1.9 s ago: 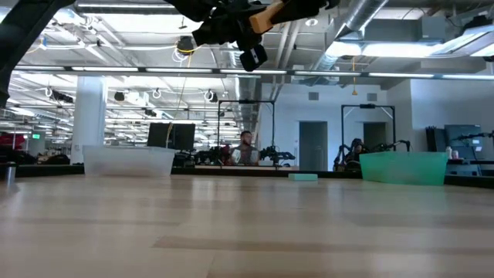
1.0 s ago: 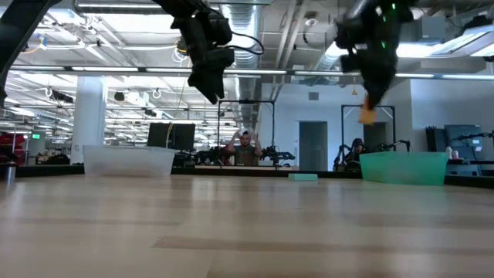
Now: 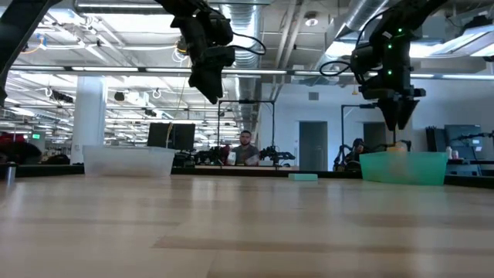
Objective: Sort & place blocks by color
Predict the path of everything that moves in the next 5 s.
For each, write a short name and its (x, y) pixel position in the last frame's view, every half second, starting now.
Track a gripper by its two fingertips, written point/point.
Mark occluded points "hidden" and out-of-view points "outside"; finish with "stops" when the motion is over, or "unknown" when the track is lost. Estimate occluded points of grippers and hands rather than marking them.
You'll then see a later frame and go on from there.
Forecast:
orange block: (397, 157) (398, 161) (398, 166) stops
mint green block: (303, 177) (303, 177) (303, 177) (303, 172) (301, 151) (299, 129) (283, 36) (275, 19) (256, 23) (238, 26) (223, 29)
robot's left gripper: (215, 104)/(220, 98) (197, 99)/(201, 92) (170, 89)/(177, 82) (165, 98)/(171, 89) (169, 96)/(174, 88) (204, 59)/(210, 43) (239, 15)/(239, 4) (266, 13)/(260, 1) (272, 10)/outside (270, 5)/(269, 3) (195, 27)/(193, 24)
robot's right gripper: (391, 130)/(402, 128) (349, 115)/(363, 118) (324, 142)/(316, 143) (307, 165)/(297, 164) (308, 187)/(299, 185) (296, 132)/(294, 135) (281, 28)/(276, 39) (275, 6)/(268, 18) (270, 4)/(263, 16) outside/(265, 10) (285, 18)/(273, 50)

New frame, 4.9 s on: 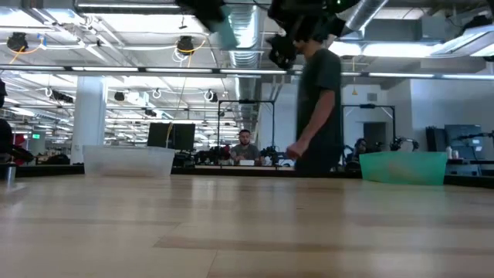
robot's left gripper: (232, 18)/(230, 16) outside outside outside outside outside outside outside (153, 9)/(153, 9) (146, 37)/(146, 37) (136, 49)/(136, 49)
robot's right gripper: (280, 5)/(266, 37) (295, 28)/(281, 58) (275, 9)/(263, 43) (267, 2)/(263, 44) outside/(270, 39) outside outside outside (345, 23)/(344, 23) (351, 52)/(351, 52) (366, 84)/(366, 84)

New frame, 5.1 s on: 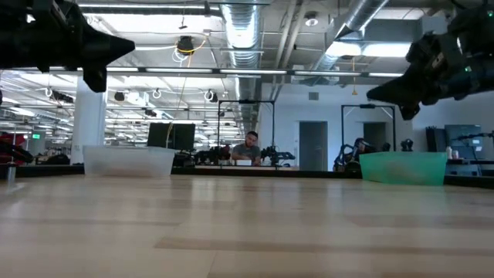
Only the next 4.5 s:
robot's left gripper: (135, 48)/(135, 48) (133, 59)/(133, 59) (133, 70)/(133, 70) stops
robot's right gripper: (368, 91)/(368, 91) (374, 118)/(373, 118) stops

